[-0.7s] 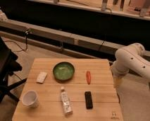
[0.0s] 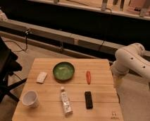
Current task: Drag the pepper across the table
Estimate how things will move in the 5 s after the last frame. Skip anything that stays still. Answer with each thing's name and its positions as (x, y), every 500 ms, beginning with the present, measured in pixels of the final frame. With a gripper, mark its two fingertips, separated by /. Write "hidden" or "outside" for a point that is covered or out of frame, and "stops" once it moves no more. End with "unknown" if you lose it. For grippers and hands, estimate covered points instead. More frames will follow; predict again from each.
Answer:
robot's right gripper: (116, 87)/(111, 70) (116, 87)/(111, 70) (116, 87)/(111, 70) (115, 87)/(111, 70) (114, 87)/(109, 71) (111, 88)/(106, 71) (108, 88)/(103, 72) (107, 88)/(101, 73) (103, 89)/(98, 74) (99, 88)/(94, 73) (97, 88)/(92, 73)

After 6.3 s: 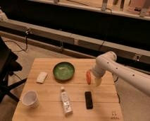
red pepper: (88, 77) (88, 77) (88, 77) (88, 77) (88, 77) (88, 77) (88, 77) (89, 79) (89, 81) (92, 82) (95, 82)
robot's right gripper: (97, 85)/(90, 72) (97, 83)/(88, 71) (96, 83)/(87, 72) (95, 84)/(85, 73) (96, 84)/(86, 74) (95, 85)/(86, 74) (95, 85)/(86, 75) (94, 84)/(87, 76) (93, 83)/(88, 77) (95, 81)/(94, 80) (98, 81)/(97, 80)

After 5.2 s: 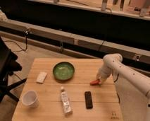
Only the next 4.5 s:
red pepper: (96, 82) (98, 82) (99, 83) (100, 83) (101, 83) (102, 83) (102, 83) (103, 83) (104, 82) (105, 82)
robot's right gripper: (99, 82)/(98, 81) (101, 82)/(100, 81) (103, 83)/(102, 82) (103, 83)/(103, 82) (104, 83)/(104, 82) (105, 83)/(104, 82) (106, 83)/(105, 82) (106, 82)/(106, 81) (107, 82)/(107, 81) (108, 82)/(107, 81)

